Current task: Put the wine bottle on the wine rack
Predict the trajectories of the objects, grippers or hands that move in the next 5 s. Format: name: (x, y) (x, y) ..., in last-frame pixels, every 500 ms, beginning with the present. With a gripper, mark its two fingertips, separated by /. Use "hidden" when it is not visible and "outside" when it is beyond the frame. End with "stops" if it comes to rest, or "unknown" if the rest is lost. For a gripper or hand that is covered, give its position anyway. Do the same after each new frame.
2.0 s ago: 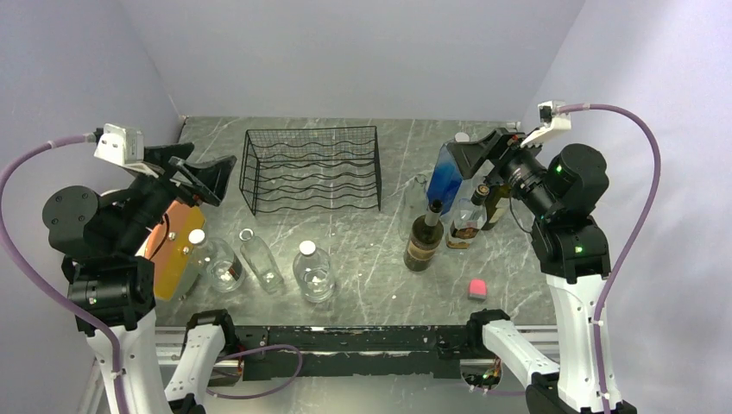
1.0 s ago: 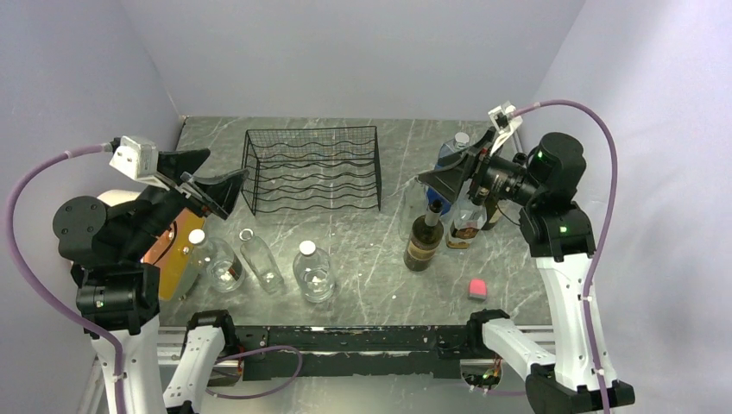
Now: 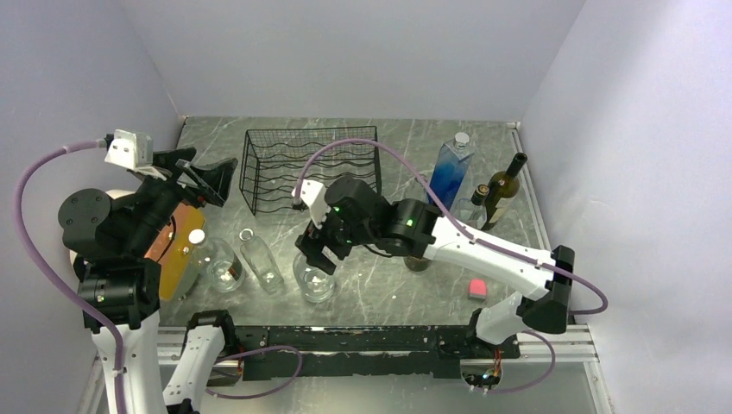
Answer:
round clear bottle with white cap: (313, 272) (315, 271) (319, 268) (331, 262) (340, 261) (341, 265) (333, 266) (322, 258) (315, 254) (311, 251) (307, 250)
robot's left gripper: (196, 148)/(234, 157) (194, 149)/(233, 156) (206, 148)/(241, 156) (234, 146)/(260, 153) (250, 147)/(270, 148) (251, 148)/(271, 147) (251, 148)/(271, 148) (252, 158)/(273, 157) (251, 169)/(274, 167) stops
robot's right gripper: (308, 261)/(324, 231) (302, 265)/(314, 241) (305, 252)/(311, 241) (335, 247)/(344, 238) (351, 251)/(360, 244) (360, 274)/(369, 266) (361, 289)/(370, 281) (356, 294)/(364, 286) (352, 294)/(360, 286) (342, 289)/(352, 280) (332, 284)/(345, 271)

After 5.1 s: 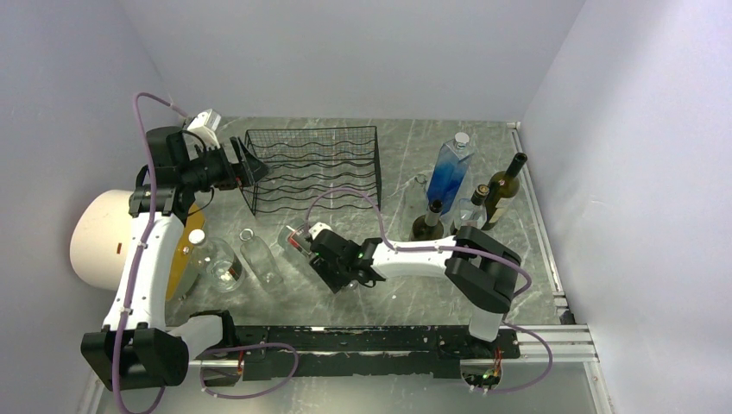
round clear bottle with white cap: (305, 249) (306, 248) (313, 250) (321, 235) (330, 139) (356, 149) (361, 151) stops
robot's left gripper: (248, 173)/(272, 170) (247, 172)/(272, 170) (246, 172)/(271, 170) (230, 160)/(259, 159) (211, 152)/(245, 156) (220, 173)/(252, 175) (227, 177)/(258, 179) (228, 177)/(259, 178) (227, 175)/(258, 176) (244, 160)/(270, 179) (264, 159)/(279, 185)
robot's right gripper: (330, 283)/(342, 271) (332, 279)/(340, 271) (343, 281)/(351, 273) (346, 271)/(354, 263) (335, 191)/(346, 187) (353, 190)/(364, 189) (359, 187)/(370, 186) (352, 166)/(375, 167) (361, 164)/(385, 161) (412, 175)/(440, 174) (428, 200)/(446, 199)

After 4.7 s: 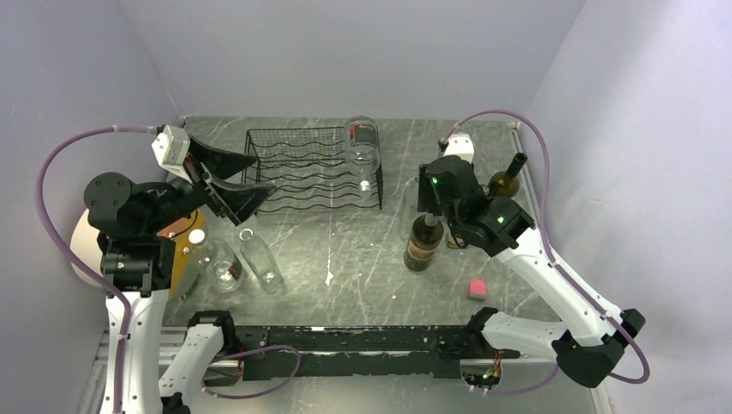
dark wine bottle with brown label: (424, 238) (424, 240) (410, 245) (383, 235) (367, 218) (364, 217) (359, 213) (363, 180) (363, 174) (369, 169) (381, 162)
robot's left gripper: (256, 158)/(275, 185) (280, 160)/(292, 183) (329, 168)/(343, 189) (354, 196)/(366, 227) (358, 199)/(374, 230) (361, 205)/(373, 236) (355, 200)/(363, 229) (365, 155)/(363, 183) (372, 155)/(364, 179) (373, 156)/(364, 180) (371, 147)/(367, 179)
robot's right gripper: (423, 192)/(447, 191) (428, 205)/(439, 204) (416, 214)/(427, 211) (394, 192)/(403, 189) (386, 172)/(396, 171) (383, 173)/(392, 171) (388, 185)/(415, 176) (396, 200)/(423, 189) (388, 216)/(405, 207) (385, 215)/(392, 212) (392, 209)/(402, 206)

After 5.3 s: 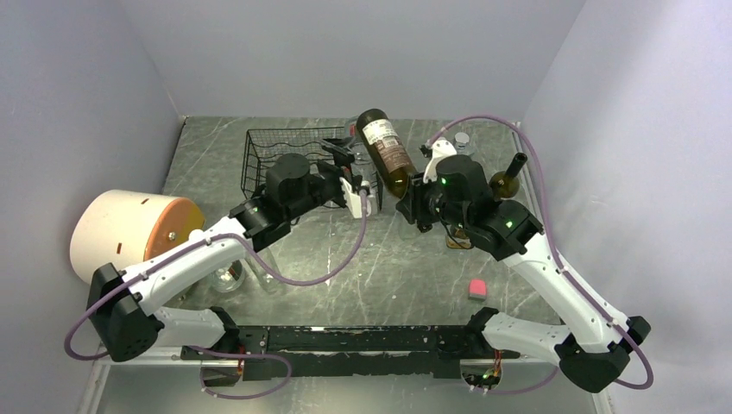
dark wine bottle with brown label: (389, 157) (372, 191) (353, 224) (351, 242) (355, 230) (361, 217) (366, 204) (366, 201) stops
robot's left gripper: (356, 139)/(362, 175) (314, 129)/(349, 155) (315, 156)/(347, 172) (310, 157)/(343, 172) (303, 161)/(337, 175) (301, 163)/(335, 176) (300, 167)/(334, 181) (299, 170)/(333, 184) (299, 173)/(333, 186) (299, 173)/(333, 187) (304, 174)/(339, 184)
robot's right gripper: (400, 205)/(410, 202) (393, 233)/(401, 228) (380, 258)/(386, 252) (377, 275)/(385, 269) (375, 263)/(384, 259) (377, 251)/(386, 248) (373, 237)/(382, 235) (369, 225)/(378, 224) (358, 213)/(374, 212) (358, 210)/(379, 209) (367, 234)/(384, 231)

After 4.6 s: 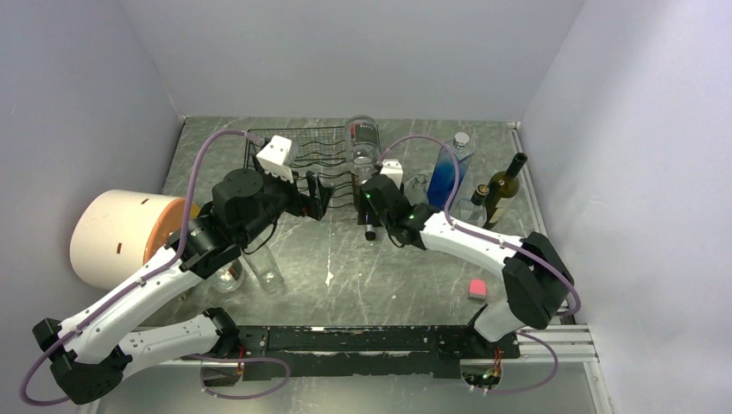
slim clear glass bottle: (414, 204) (414, 204) (414, 204) (414, 204) (414, 204) (414, 204) (414, 204) (414, 204) (412, 200) (402, 196) (394, 194)
robot's left gripper: (299, 174)/(333, 187) (309, 175)/(344, 182) (303, 175)/(338, 182) (303, 175)/(338, 183) (297, 168)/(332, 179) (305, 176)/(338, 189) (314, 178)/(346, 192) (327, 173)/(358, 190) (348, 182)/(372, 205) (368, 187)/(388, 214) (378, 200)/(390, 225)
robot's right gripper: (361, 211)/(383, 210) (367, 236)/(380, 234) (364, 230)/(373, 228) (357, 217)/(376, 215) (382, 174)/(404, 173) (407, 174)/(432, 176) (414, 186)/(428, 187) (414, 182)/(425, 182) (420, 180)/(430, 179) (421, 170)/(432, 169) (407, 175)/(417, 174)

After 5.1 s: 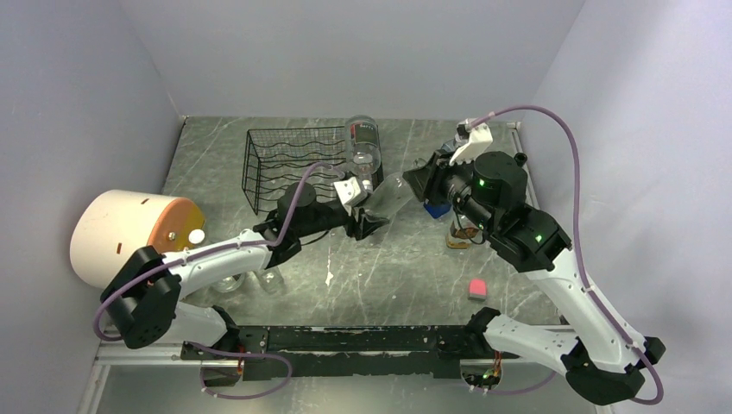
slim clear glass bottle: (392, 193) (388, 198) (381, 198) (375, 200) (372, 201) (368, 196) (368, 194) (373, 188) (365, 198) (343, 237) (345, 236)
robot's left gripper: (380, 201)/(389, 220) (374, 189)/(381, 213) (362, 174)/(368, 196) (356, 173)/(359, 194) (354, 174)/(355, 194) (354, 173)/(354, 192) (355, 177)/(354, 196) (350, 160)/(360, 194) (290, 140)/(328, 158) (268, 162)/(307, 172) (266, 168)/(302, 179)
robot's right gripper: (406, 173)/(416, 171) (401, 175)/(426, 169) (385, 196)/(411, 182) (382, 217)/(405, 200) (379, 230)/(401, 213) (374, 218)/(397, 199) (373, 220)/(389, 209) (384, 209)/(402, 201) (375, 225)/(391, 215) (353, 258)/(368, 246) (344, 254)/(362, 247)

